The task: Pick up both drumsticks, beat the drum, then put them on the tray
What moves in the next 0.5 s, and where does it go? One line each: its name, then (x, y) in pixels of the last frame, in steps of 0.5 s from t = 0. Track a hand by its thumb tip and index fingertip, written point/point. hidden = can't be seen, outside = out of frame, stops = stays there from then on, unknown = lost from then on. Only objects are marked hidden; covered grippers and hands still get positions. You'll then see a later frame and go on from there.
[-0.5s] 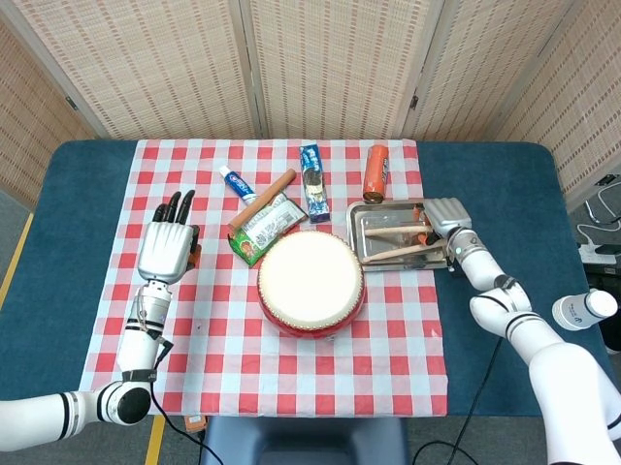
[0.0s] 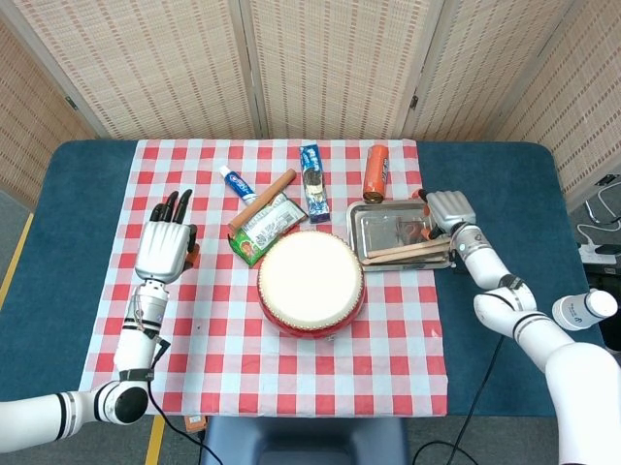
left robot hand: (197, 246)/(190, 191) (172, 251)/(159, 195)
right robot hand: (425, 232)/(415, 195) (459, 239)/(449, 188)

